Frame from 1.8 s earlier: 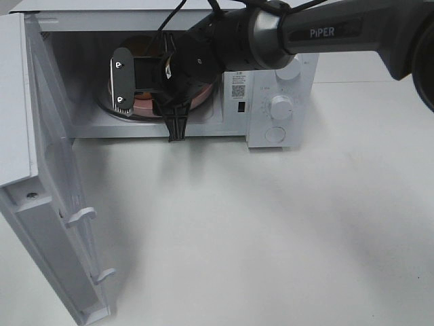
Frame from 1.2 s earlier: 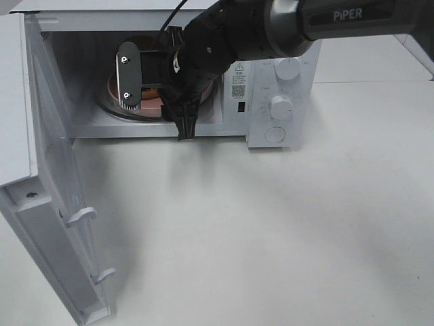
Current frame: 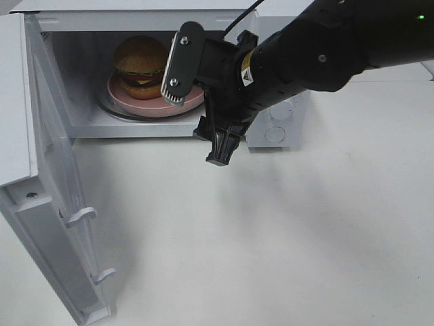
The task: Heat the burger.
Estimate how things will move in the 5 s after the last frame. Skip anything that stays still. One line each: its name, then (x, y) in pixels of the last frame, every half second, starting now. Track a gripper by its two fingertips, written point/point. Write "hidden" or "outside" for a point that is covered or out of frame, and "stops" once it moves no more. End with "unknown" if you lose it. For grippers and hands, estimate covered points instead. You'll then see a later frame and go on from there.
right gripper: (195, 134)/(201, 118) (241, 139)/(242, 124) (322, 118)/(329, 102) (370, 156)/(381, 130) (399, 179)/(412, 147) outside outside outside outside outside outside

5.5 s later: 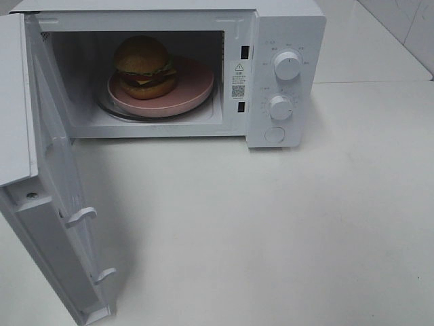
white microwave door: (42, 158) (42, 158) (42, 158) (42, 158) (42, 158) (42, 158) (64, 154) (88, 142) (112, 130) (136, 101) (137, 89)
left gripper: outside outside outside outside outside outside (31, 130)/(34, 141) (60, 112)/(64, 122) (89, 93)/(94, 103) (159, 81)/(164, 89) (179, 66)/(186, 70)

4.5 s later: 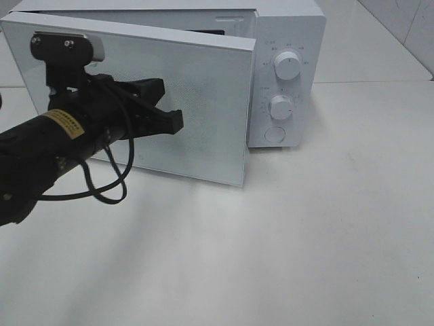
white microwave door: (136, 101) (137, 89) (138, 84) stops
left gripper: (159, 81)/(164, 89) (179, 66)/(186, 70) (205, 64)/(212, 66) (206, 65)/(214, 66) (228, 110)/(238, 113) (162, 113)/(171, 117) (73, 103)/(80, 108) outside outside outside outside

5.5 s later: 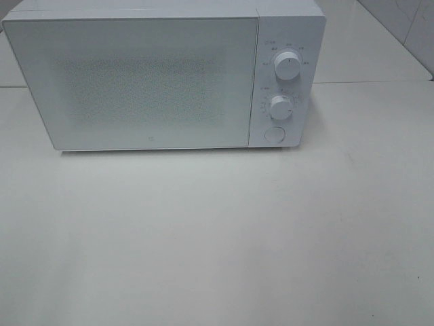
right gripper: outside outside outside outside outside outside outside (411, 60)/(417, 46) (385, 70)/(395, 61) (352, 82)/(368, 79) (319, 95)/(341, 98)

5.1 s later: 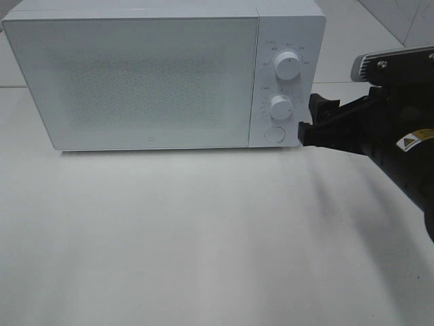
right gripper: (313, 97)/(336, 102) (302, 113)/(331, 120) (292, 130)/(325, 138) (292, 128)/(325, 136) (285, 124)/(319, 131) (274, 116)/(306, 121) (270, 109)/(301, 111) (264, 105)/(297, 107) (259, 103)/(293, 106) (263, 102)/(292, 108) (267, 101)/(291, 110)

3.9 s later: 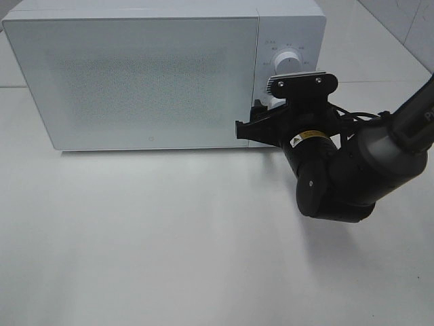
right gripper: (258, 103)/(293, 105) (262, 102)/(292, 107) (266, 101)/(291, 109) (271, 100)/(289, 112) (275, 98)/(285, 117) (279, 96)/(280, 118) (279, 96)/(280, 118) (277, 96)/(278, 120) (277, 88)/(283, 126) (275, 94)/(290, 117) (264, 120)/(284, 118)

